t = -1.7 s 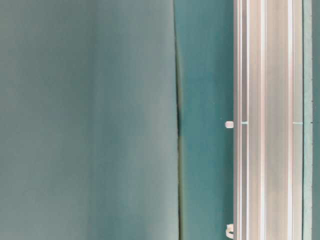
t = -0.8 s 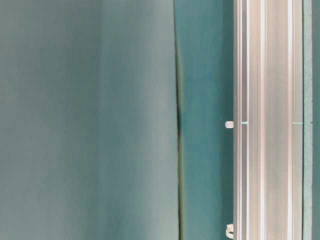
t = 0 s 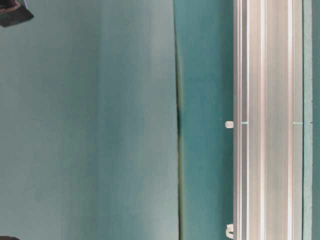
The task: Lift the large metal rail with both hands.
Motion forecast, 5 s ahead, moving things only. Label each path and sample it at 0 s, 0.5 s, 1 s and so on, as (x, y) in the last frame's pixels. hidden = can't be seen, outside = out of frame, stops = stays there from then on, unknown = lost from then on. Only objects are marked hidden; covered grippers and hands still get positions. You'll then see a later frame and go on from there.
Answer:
large metal rail: (268, 121) (268, 121) (268, 121) (268, 121) (268, 121) (268, 121) (268, 121) (256, 123) (240, 124) (153, 131) (80, 134)

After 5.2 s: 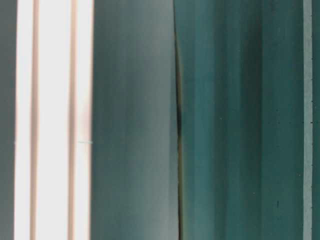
large metal rail: (54, 134) hidden hidden hidden hidden (7, 124) (97, 125) (178, 125) (223, 123) (257, 122) (267, 121)

